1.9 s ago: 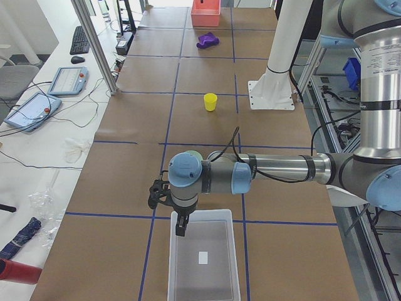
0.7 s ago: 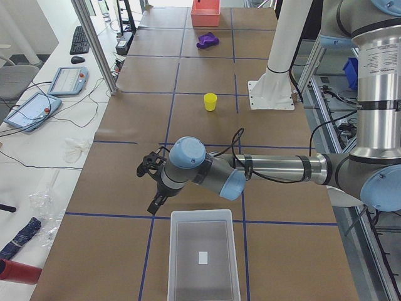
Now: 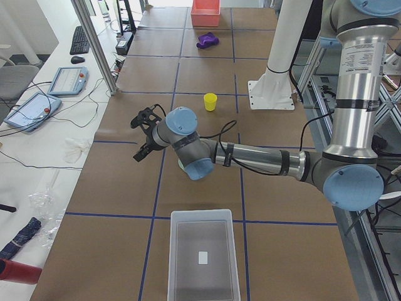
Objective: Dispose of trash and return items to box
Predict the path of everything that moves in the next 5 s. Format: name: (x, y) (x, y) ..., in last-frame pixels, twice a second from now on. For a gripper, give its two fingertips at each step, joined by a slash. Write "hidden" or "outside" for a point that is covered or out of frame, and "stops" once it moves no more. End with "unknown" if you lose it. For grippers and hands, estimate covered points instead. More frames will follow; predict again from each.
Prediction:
yellow cup: (211, 102) hidden hidden hidden (211, 102) (211, 102) (211, 102) (209, 101) (202, 99) (190, 136) (179, 173)
robot's left gripper: (138, 156)/(153, 141) (160, 124)/(169, 110) (192, 107)/(193, 93) (213, 102)/(211, 92) (219, 104)/(216, 96) (215, 103)/(213, 96) (212, 108)/(210, 101) (211, 107)/(210, 103) (198, 97)/(198, 97) (168, 106)/(168, 105) (154, 149)/(154, 149)

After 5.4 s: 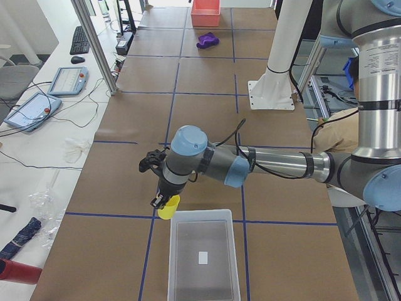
yellow cup: (169, 206) (185, 216) (198, 223) (204, 227) (209, 231) (211, 229) stops
purple cloth: (207, 41) (207, 41) (207, 41) (207, 41) (207, 41) (207, 41) (207, 41) (207, 40) (204, 38) (202, 35) (199, 16)
robot's left gripper: (160, 206)/(161, 206) (184, 227)/(184, 226) (199, 229)/(199, 229) (206, 230)/(207, 229) (205, 229)/(209, 223) (193, 219)/(201, 210) (168, 202)/(183, 187) (162, 194)/(178, 180) (160, 193)/(176, 179) (160, 193)/(176, 179) (159, 188)/(175, 175)
robot's right gripper: (190, 4)/outside (190, 5)/(186, 1) (190, 6)/(187, 2) (192, 7)/(189, 3) (192, 8)/(189, 4) (192, 13)/(188, 9) (200, 31)/(196, 25) (208, 45)/(205, 38) (209, 45)/(208, 43) (202, 35)/(202, 34) (197, 7)/(197, 7)

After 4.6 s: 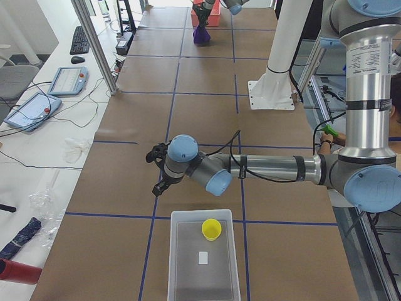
pale green bowl: hidden (190, 162) (190, 162) (190, 162) (190, 162) (190, 162) (191, 161) (193, 158) (191, 166) (185, 194) (189, 222)
purple cloth: (201, 34) (198, 9) (203, 10) stops
robot's left gripper: (160, 192)/(176, 178) (158, 187)/(174, 173) (154, 179)/(168, 164) (158, 171)/(169, 155) (178, 172)/(182, 158) (190, 175)/(190, 165) (192, 174)/(192, 167) (195, 167)/(195, 167) (187, 172)/(187, 171) (177, 205)/(177, 204) (180, 233)/(180, 233)
robot's right gripper: (199, 28)/(199, 28) outside outside outside (196, 8)/(195, 4) (195, 10)/(194, 6) stops

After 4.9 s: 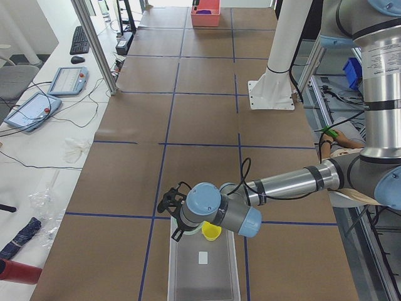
pale green bowl: (189, 220) (189, 227) (189, 234) (189, 241) stops
robot's left gripper: (180, 229)/(180, 229) (179, 241)/(179, 241) (178, 241)/(179, 239) (170, 234)/(177, 221) (162, 210)/(172, 192) (178, 216)/(184, 194) (187, 220)/(191, 197) (188, 219)/(192, 197) (187, 217)/(192, 194) (185, 214)/(190, 192) (185, 214)/(190, 192)
robot's right gripper: (195, 11)/(194, 7) (195, 12)/(194, 7) (195, 12)/(194, 7) (195, 12)/(193, 8) (194, 12)/(192, 7) (200, 14)/(199, 9) (202, 10)/(202, 4) (203, 10)/(202, 5) (205, 11)/(205, 6) (209, 9)/(208, 4) (208, 9)/(207, 4)

